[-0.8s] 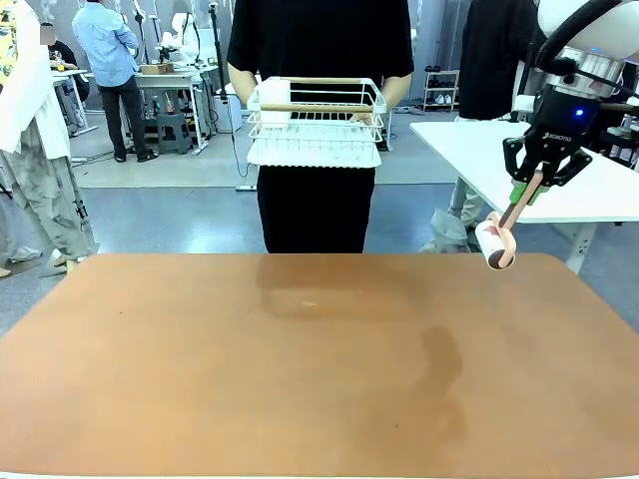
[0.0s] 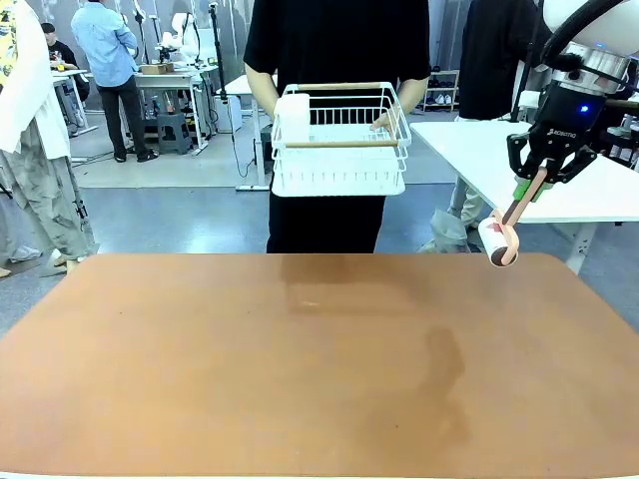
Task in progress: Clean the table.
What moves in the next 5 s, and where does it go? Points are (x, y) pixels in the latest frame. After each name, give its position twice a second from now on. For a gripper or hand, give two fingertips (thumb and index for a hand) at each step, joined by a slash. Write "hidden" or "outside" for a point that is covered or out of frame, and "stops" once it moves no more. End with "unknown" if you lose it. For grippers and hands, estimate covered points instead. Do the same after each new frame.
white wire dish rack: (340, 142) (325, 192) (312, 253) (308, 292) (308, 304) stops
pink-handled lint roller: (506, 228) (506, 228) (506, 228) (506, 228) (506, 228) (506, 228) (504, 223) (498, 220) (494, 226) (488, 241) (479, 260)
hand on the left: (298, 121)/(290, 138) (280, 159)/(272, 175) (256, 206)/(248, 224) (239, 240)/(229, 256) (236, 246)/(226, 258) (244, 231)/(237, 241) (264, 228)/(258, 240) (266, 230)/(260, 242) (271, 230)/(264, 242) (265, 230)/(258, 242) (249, 230)/(242, 242)
hand on the right: (372, 126)/(383, 139) (363, 165)/(376, 176) (365, 208)/(377, 225) (377, 239)/(387, 255) (386, 246)/(395, 258) (388, 233)/(393, 241) (396, 236)/(400, 245) (397, 238)/(401, 247) (387, 237)/(392, 246) (371, 234)/(377, 244) (362, 232)/(368, 243)
robot's right gripper: (530, 200)/(519, 198) (530, 200)/(519, 198) (530, 200)/(519, 198) (530, 200)/(519, 198) (530, 200)/(519, 198) (530, 200)/(519, 198) (530, 200)/(518, 198) (525, 194)/(515, 189) (510, 210)/(507, 202) (494, 240)/(492, 232) (491, 257)/(490, 249)

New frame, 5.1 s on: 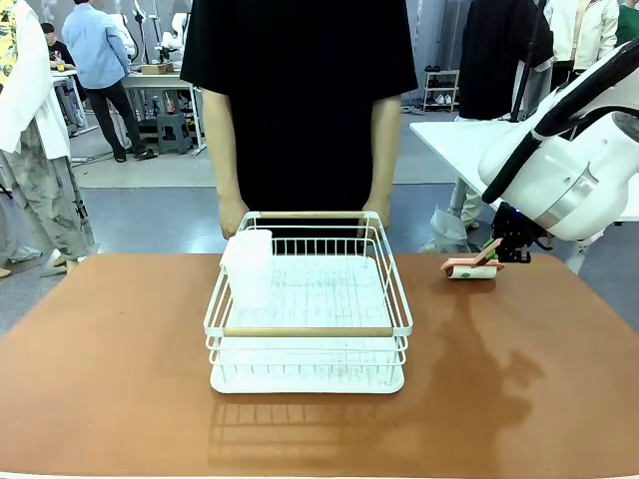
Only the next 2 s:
pink-handled lint roller: (477, 263) (478, 268) (478, 273) (478, 278) (478, 278)
hand on the right: (360, 232)/(366, 242) (362, 232)/(368, 242) (364, 231)/(370, 242) (371, 232)/(377, 243) (376, 235)/(382, 244)
robot's right gripper: (492, 260)/(489, 246) (498, 274)/(489, 243) (513, 290)/(497, 252) (534, 279)/(510, 239) (533, 285)/(509, 246)

